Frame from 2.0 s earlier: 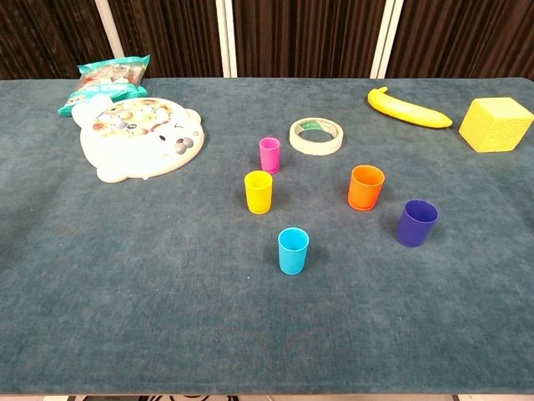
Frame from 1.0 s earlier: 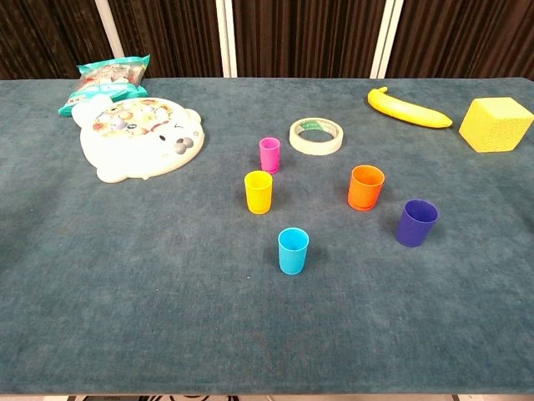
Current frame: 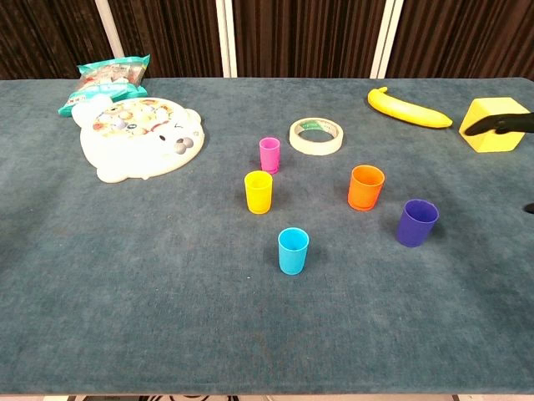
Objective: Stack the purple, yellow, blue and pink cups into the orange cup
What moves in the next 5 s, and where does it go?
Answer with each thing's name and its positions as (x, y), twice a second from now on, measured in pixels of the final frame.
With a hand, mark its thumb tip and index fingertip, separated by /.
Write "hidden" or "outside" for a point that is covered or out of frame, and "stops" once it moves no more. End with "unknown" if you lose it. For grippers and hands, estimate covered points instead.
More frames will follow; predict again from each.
purple cup: (416, 223) (416, 223) (416, 223) (416, 223) (416, 223) (413, 216) (408, 143) (367, 128) (374, 142) (377, 156) (366, 186)
five-fingered robot hand: (525, 208)/(466, 133) (442, 215)/(399, 167) (432, 224)/(400, 193) (430, 229)/(404, 204) (427, 228)/(405, 206) (422, 221)/(401, 197) (418, 145)/(397, 121) (375, 130)/(356, 107) (380, 145)/(365, 123) (385, 159)/(369, 138) (383, 174)/(355, 138)

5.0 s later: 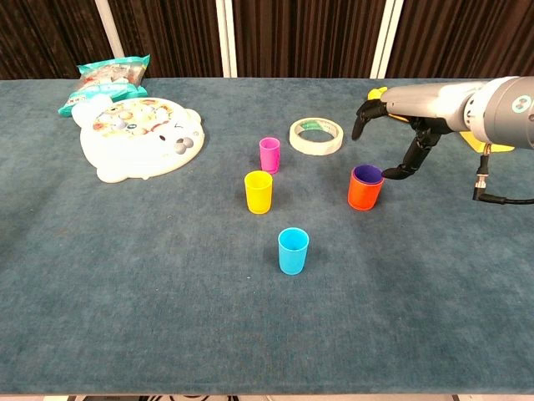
yellow cup: (259, 192) (259, 192) (259, 192) (259, 192) (259, 192) (258, 192) (258, 192) (258, 192) (260, 191) (258, 186) (285, 150)
five-fingered robot hand: (383, 174)/(355, 138) (357, 167)/(319, 112) (310, 165)/(272, 119) (286, 177)/(254, 139) (283, 189)/(257, 158) (281, 193)/(257, 165) (275, 195)/(254, 172) (263, 195)/(248, 175) (262, 192)/(250, 173) (260, 188)/(249, 168) (289, 151)/(277, 131)

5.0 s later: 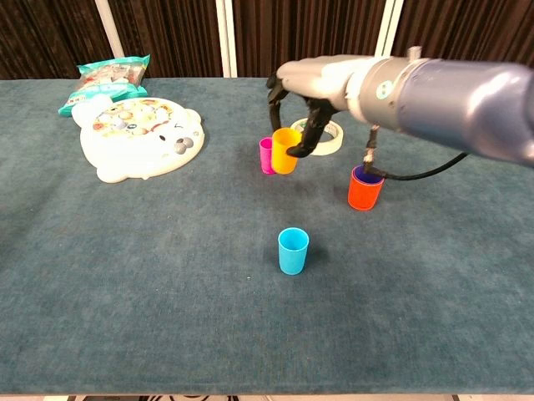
yellow cup: (285, 150) (338, 143) (367, 150) (374, 156) (372, 168) (367, 185) (367, 185) hidden hidden hidden hidden
five-fingered robot hand: (289, 151)/(277, 131) (343, 144)/(329, 124) (372, 150)/(357, 130) (380, 157)/(365, 138) (378, 167)/(358, 139) (375, 179)/(333, 116) (387, 228)/(331, 163) (365, 258)/(308, 196) (325, 262)/(280, 211) (304, 257)/(272, 220) (301, 256)/(278, 230)

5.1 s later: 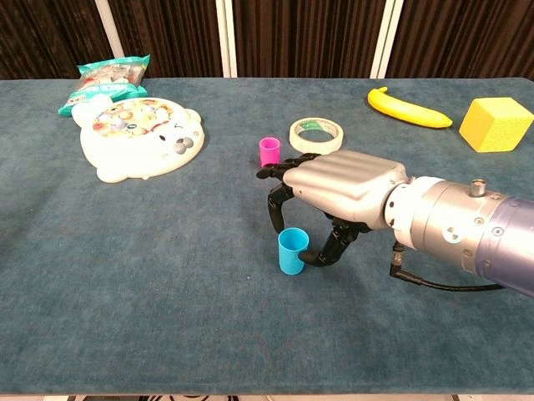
light blue cup: (293, 251) (295, 251) (296, 219) (354, 149) (386, 142) (382, 154) (377, 165) (367, 184) stops
five-fingered robot hand: (300, 256)/(279, 231) (302, 256)/(284, 232) (305, 222)/(287, 199) (362, 148)/(346, 128) (393, 141)/(379, 122) (389, 154)/(375, 135) (385, 165)/(370, 146) (371, 160)/(335, 101) (321, 142)/(292, 97) (290, 139)/(269, 103) (277, 149)/(261, 121)

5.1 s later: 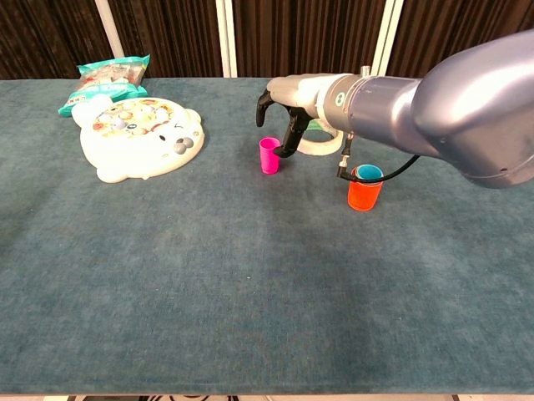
pink cup: (270, 155) (270, 155) (270, 155) (269, 154) (290, 134) (326, 104) (394, 127) (380, 146) (376, 155) (369, 177) (367, 183)
five-fingered robot hand: (275, 151)/(259, 125) (270, 156)/(259, 135) (270, 155)/(262, 139) (269, 152)/(263, 137) (292, 132)/(284, 116) (331, 101)/(320, 82) (402, 124)/(388, 107) (388, 145)/(374, 127) (383, 154)/(370, 138) (384, 167)/(357, 133) (415, 132)/(385, 63)

